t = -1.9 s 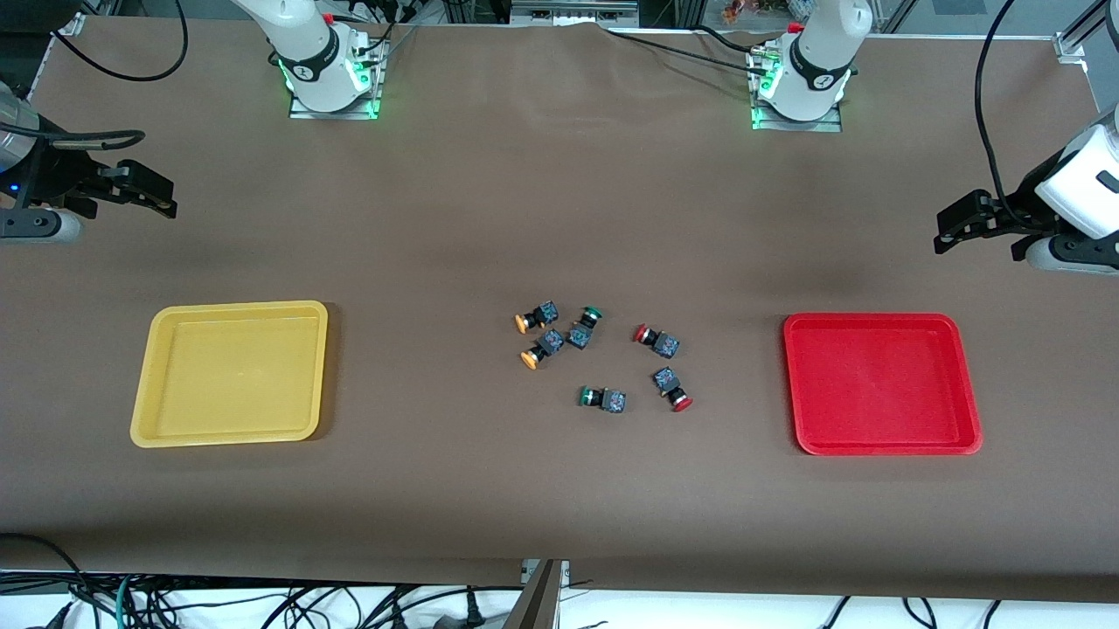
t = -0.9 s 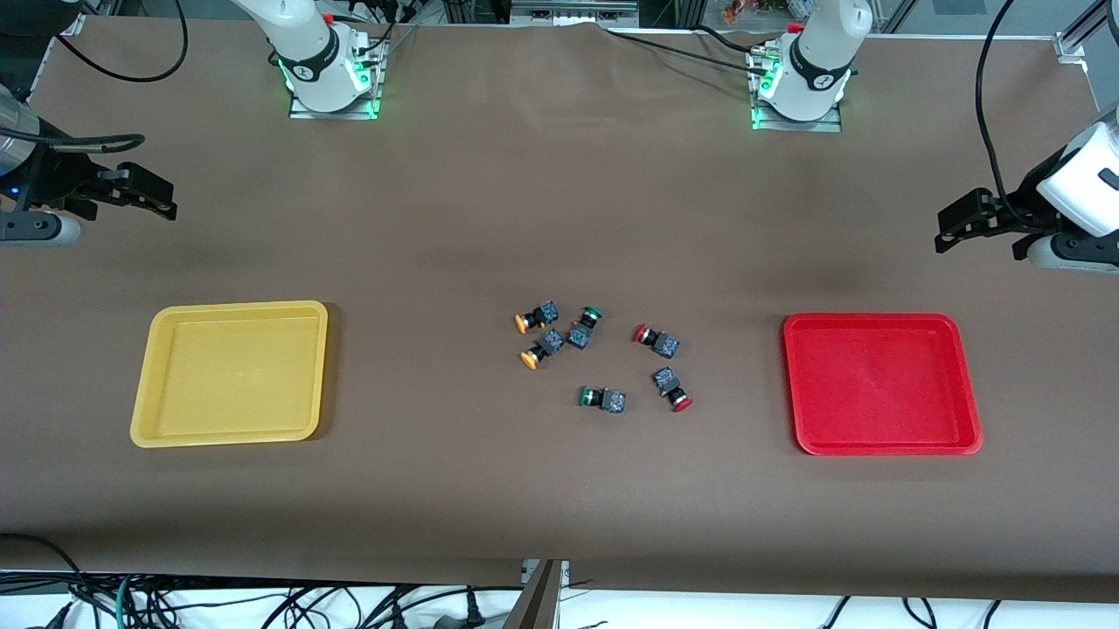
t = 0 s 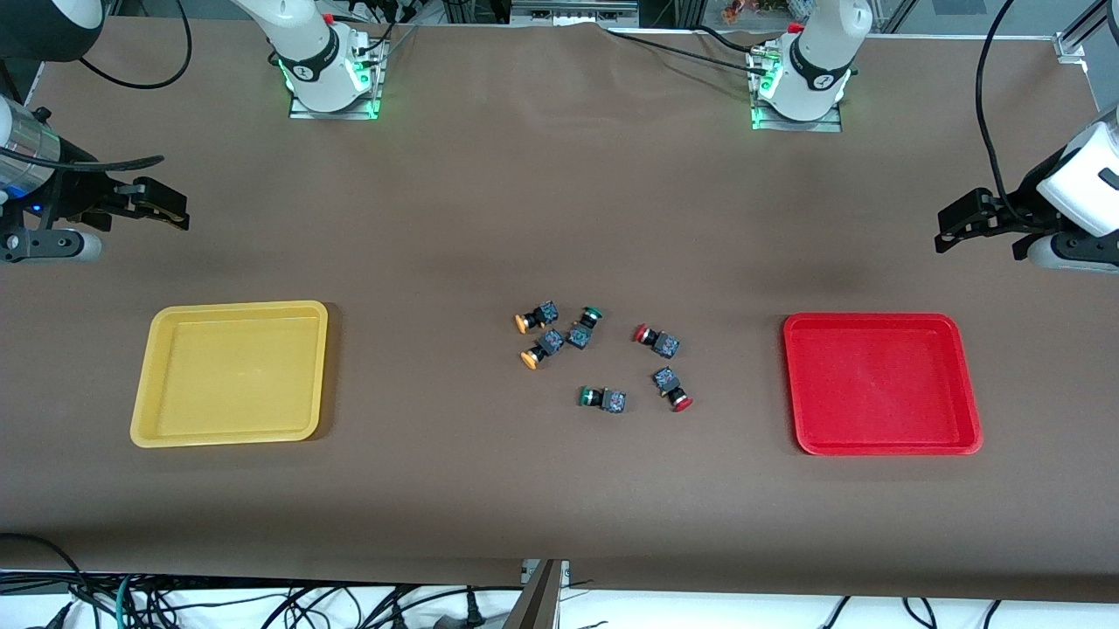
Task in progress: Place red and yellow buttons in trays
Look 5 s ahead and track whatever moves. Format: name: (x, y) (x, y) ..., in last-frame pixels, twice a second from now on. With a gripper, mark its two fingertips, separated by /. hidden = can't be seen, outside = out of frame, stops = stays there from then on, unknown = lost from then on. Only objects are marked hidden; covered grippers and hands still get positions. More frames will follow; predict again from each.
robot's left gripper: (940, 246)/(1012, 252) (940, 246)/(1012, 252) (940, 246)/(1012, 252) (939, 245)/(1011, 252) (939, 245)/(1011, 252) (939, 245)/(1011, 251) (939, 245)/(1011, 251) (939, 245)/(1011, 251) (939, 245)/(1011, 251) (939, 245)/(1011, 251) (905, 247)/(975, 255)
robot's right gripper: (112, 225)/(183, 224) (137, 239)/(204, 238) (202, 255)/(266, 261) (353, 282)/(404, 306) (471, 290)/(504, 324) (510, 289)/(539, 323) (522, 295)/(550, 328) (528, 293)/(556, 325) (530, 291)/(559, 323) (529, 293)/(557, 323) (534, 305)/(547, 319)

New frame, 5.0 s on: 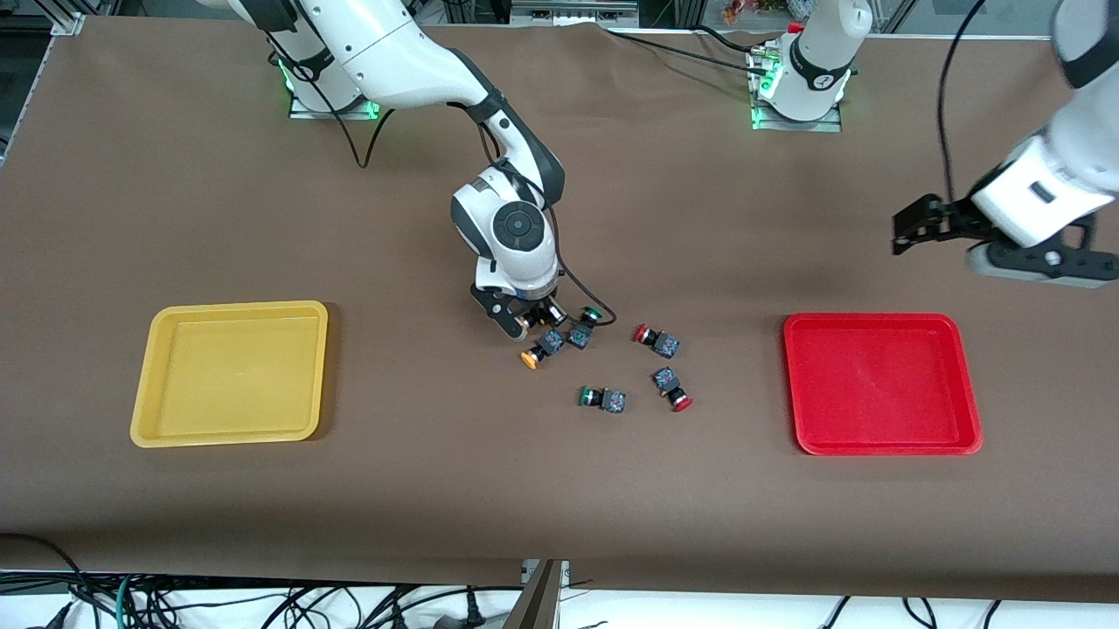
yellow push button: (537, 318) (496, 332) (395, 349) (274, 358) (208, 364) (198, 365) (200, 364) (202, 362) hidden hidden (203, 362)
red push button: (657, 341) (657, 341) (657, 341) (657, 341) (657, 341) (657, 341) (657, 341) (664, 342) (715, 342) (805, 344) (851, 352)
robot's left gripper: (898, 248)/(968, 257) (819, 284)/(883, 290) (737, 311)/(795, 309) (679, 333)/(727, 314) (667, 351)/(697, 317) (661, 366)/(678, 326) (655, 362)/(670, 325) (660, 357)/(667, 340) (704, 359)/(717, 344) (798, 358)/(818, 350) (858, 368)/(880, 367)
robot's right gripper: (534, 306)/(547, 319) (505, 323)/(520, 336) (401, 331)/(420, 342) (272, 344)/(294, 351) (193, 354)/(215, 358) (185, 360)/(206, 361) (192, 356)/(212, 356) (184, 356)/(219, 355) (204, 365)/(251, 364) (292, 354)/(336, 370) (398, 343)/(432, 374)

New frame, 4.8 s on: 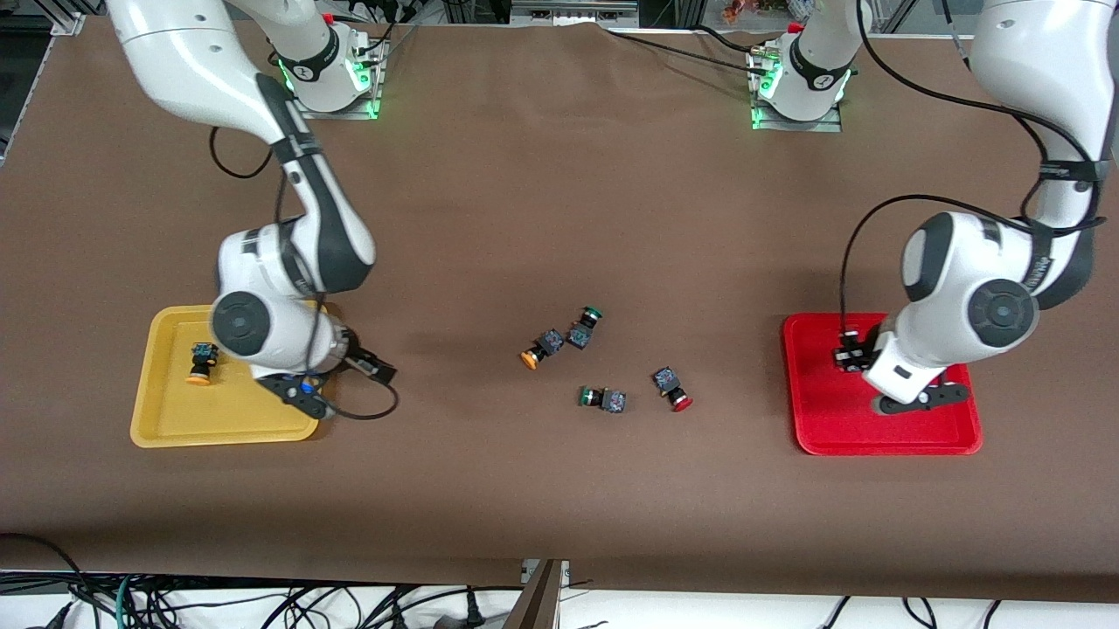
yellow push button: (542, 348) (542, 348) (542, 348) (542, 348) (541, 348) (540, 348) (474, 360) (399, 373) (320, 376) (280, 373) (258, 369)
red push button: (853, 348) (849, 356) (845, 365) (841, 373) stops
robot's left gripper: (839, 361)/(861, 357) (838, 377)/(858, 376) (827, 382)/(850, 382) (833, 386)/(881, 385) (840, 377)/(893, 375) (740, 369)/(791, 360) (665, 375)/(710, 357) (663, 388)/(700, 361) (661, 396)/(696, 368) (660, 401)/(695, 373) (668, 395)/(684, 383)
robot's right gripper: (344, 345)/(384, 370) (448, 343)/(476, 377) (493, 342)/(518, 376) (521, 333)/(548, 364) (526, 328)/(554, 357) (537, 337)/(551, 351) (491, 360)/(507, 373) (398, 358)/(419, 368) (310, 364)/(334, 369) (247, 363)/(270, 365) (244, 361)/(267, 361)

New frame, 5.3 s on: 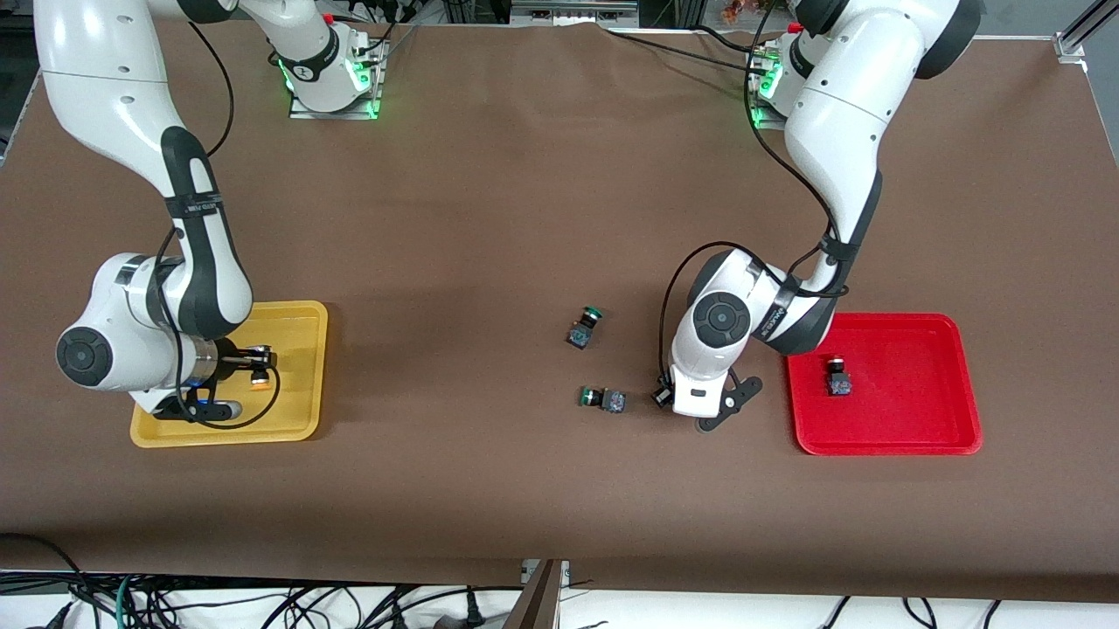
red push button: (673, 388) (712, 384) (812, 366) (894, 362) stops
robot's left gripper: (670, 398)/(686, 386) (711, 396)/(730, 384) (803, 373)/(826, 368) (892, 372)/(914, 372) (887, 366)/(908, 368) (892, 369)/(941, 372) (928, 329)/(989, 331) (945, 277)/(1010, 277) (942, 258)/(1011, 260) (947, 247)/(1017, 248) (938, 235)/(1008, 236)
robot's right gripper: (250, 359)/(271, 360) (257, 362)/(277, 362) (232, 368)/(275, 368) (184, 353)/(237, 351) (133, 301)/(194, 296) (109, 276)/(175, 270) (56, 240)/(132, 233) (73, 194)/(148, 186) (80, 210)/(154, 201) stops

